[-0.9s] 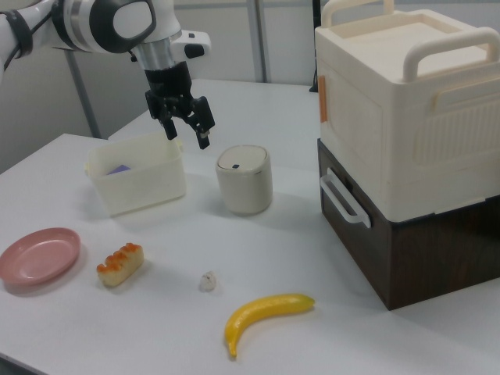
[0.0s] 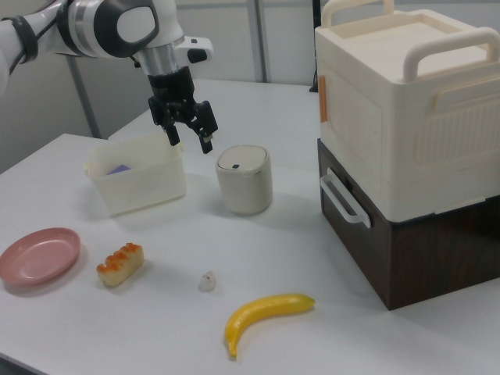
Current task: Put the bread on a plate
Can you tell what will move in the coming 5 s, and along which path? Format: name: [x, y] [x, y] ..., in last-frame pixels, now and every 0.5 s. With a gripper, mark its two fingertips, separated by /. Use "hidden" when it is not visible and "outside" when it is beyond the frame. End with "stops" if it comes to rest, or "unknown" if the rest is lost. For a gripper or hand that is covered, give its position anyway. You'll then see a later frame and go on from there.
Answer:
bread with orange topping: [120, 265] [120, 265] [120, 265] [120, 265] [120, 265] [120, 265] [103, 256] [76, 243] [50, 230] [41, 245] [44, 253]
gripper: [208, 152]/[178, 145] [185, 174]/[153, 167] [150, 238]/[121, 239] [147, 247]/[120, 250] [138, 242]/[111, 245] [129, 252]/[102, 257] [134, 262]/[118, 265] [128, 250]/[123, 251] [71, 216]/[68, 217] [40, 231]/[31, 233] [50, 211]/[20, 214]

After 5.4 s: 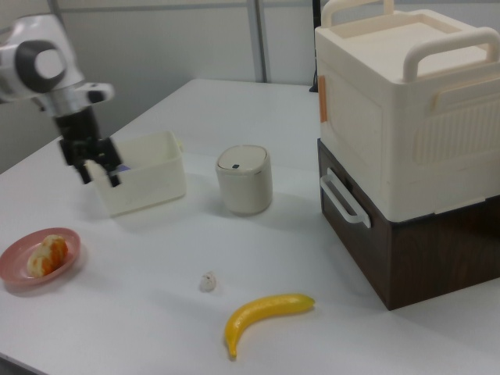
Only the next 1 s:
gripper: [116, 186]/[91, 184] [179, 141]/[152, 136] [191, 140]/[165, 134]

